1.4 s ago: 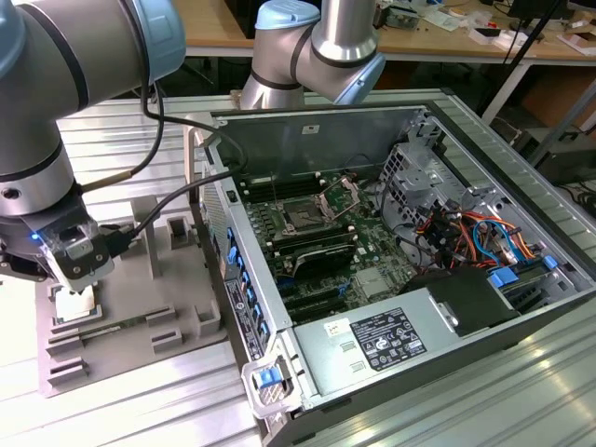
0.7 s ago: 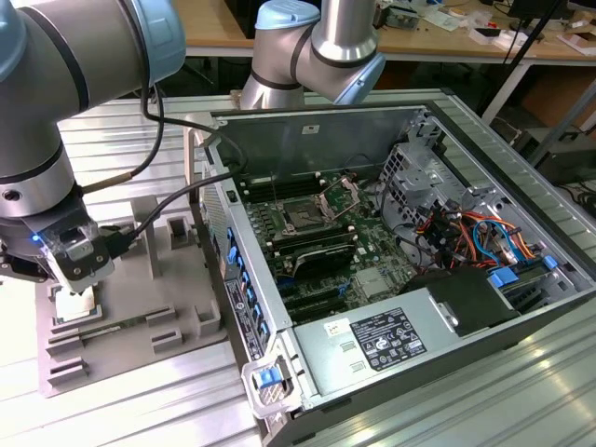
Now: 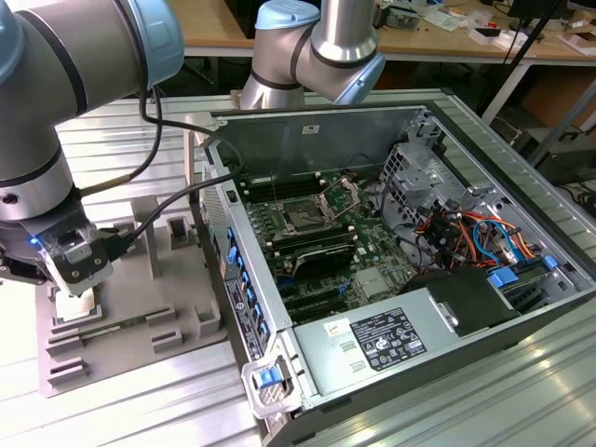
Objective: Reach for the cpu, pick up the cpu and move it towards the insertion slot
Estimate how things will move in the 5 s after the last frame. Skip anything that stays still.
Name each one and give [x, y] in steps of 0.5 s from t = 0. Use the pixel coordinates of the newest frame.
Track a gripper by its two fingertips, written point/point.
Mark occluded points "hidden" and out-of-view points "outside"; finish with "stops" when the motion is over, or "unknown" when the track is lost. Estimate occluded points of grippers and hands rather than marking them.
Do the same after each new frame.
gripper: [76, 287]/[76, 287] [75, 288]/[75, 289] [73, 289]/[72, 289] [72, 290]/[72, 290] [73, 290]/[72, 290] [73, 290]/[72, 290] [78, 289]/[67, 291] [86, 287]/[58, 293] [94, 284]/[48, 294] stops

